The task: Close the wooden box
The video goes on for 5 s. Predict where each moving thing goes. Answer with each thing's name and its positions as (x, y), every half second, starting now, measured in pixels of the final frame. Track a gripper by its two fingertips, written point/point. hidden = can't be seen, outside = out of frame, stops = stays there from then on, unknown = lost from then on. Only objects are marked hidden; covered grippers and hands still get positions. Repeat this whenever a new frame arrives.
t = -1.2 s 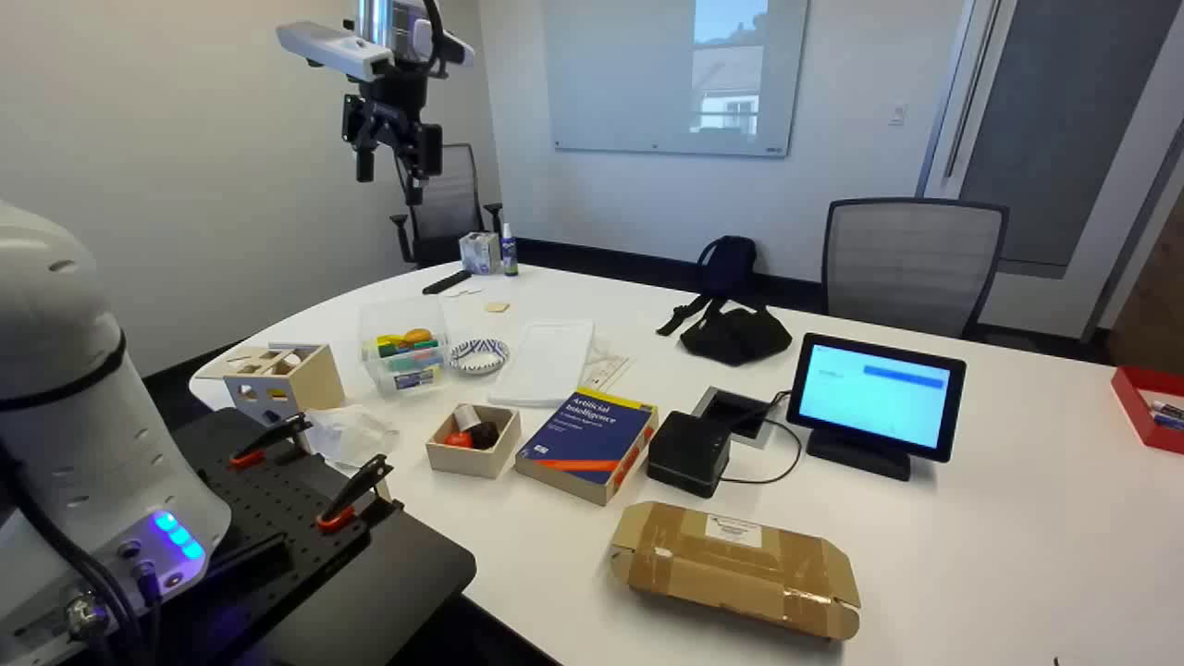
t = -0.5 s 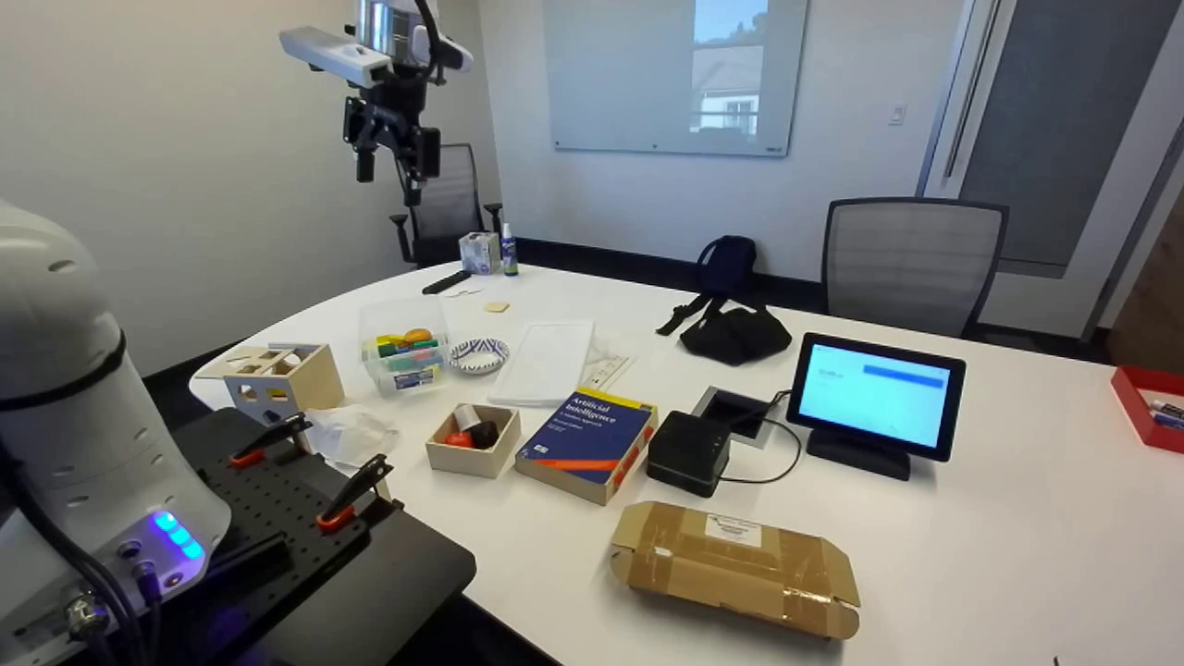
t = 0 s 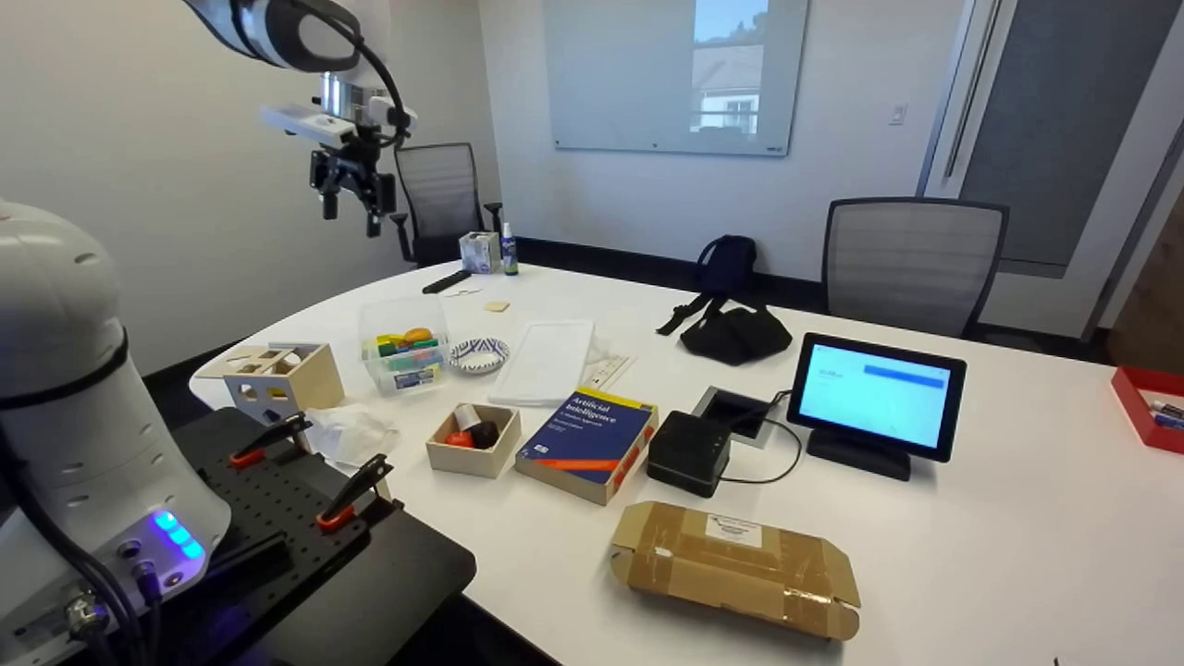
gripper: (374, 238)/(333, 221) (311, 273)/(264, 262) (251, 307)/(198, 300) (234, 326)/(178, 320) (217, 339)/(162, 334) (199, 359)/(147, 353) (187, 368)/(136, 363) (196, 372)/(147, 370) (209, 372)/(161, 371) (219, 369)/(171, 369) (231, 367)/(183, 366)

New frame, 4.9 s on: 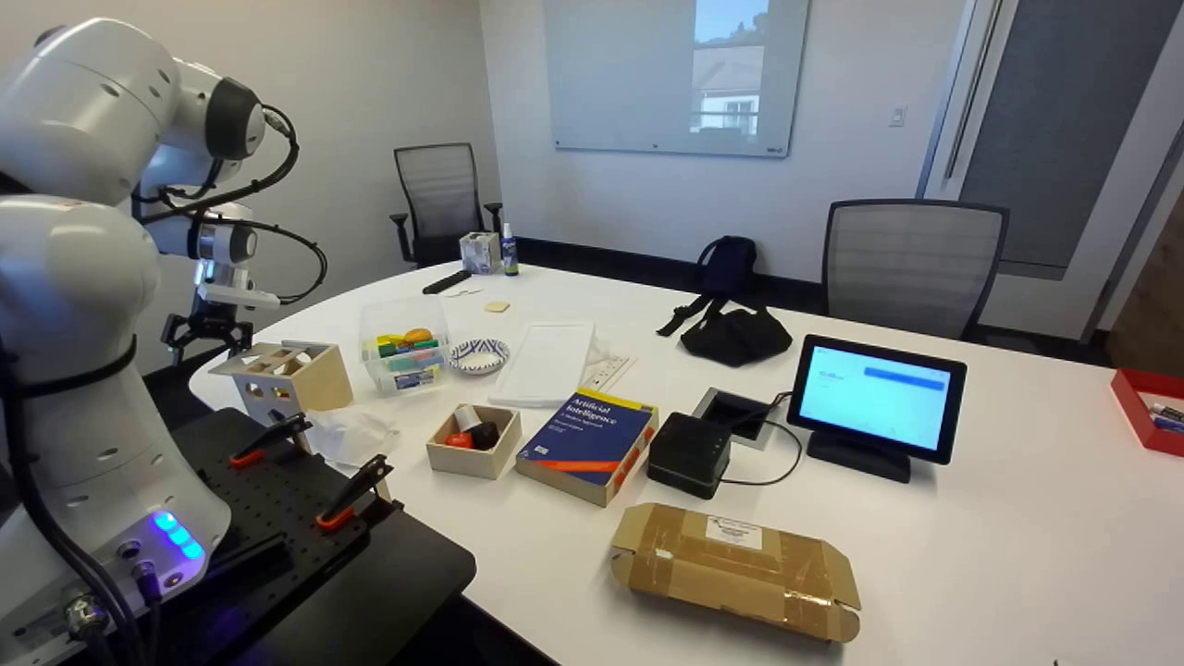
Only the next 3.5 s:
gripper: (228, 368)/(180, 367) (237, 369)/(189, 366) (247, 368)/(197, 365) (260, 364)/(212, 361) (268, 366)/(220, 363) (273, 366)/(225, 364) (277, 367)/(229, 365) (268, 349)/(220, 344)

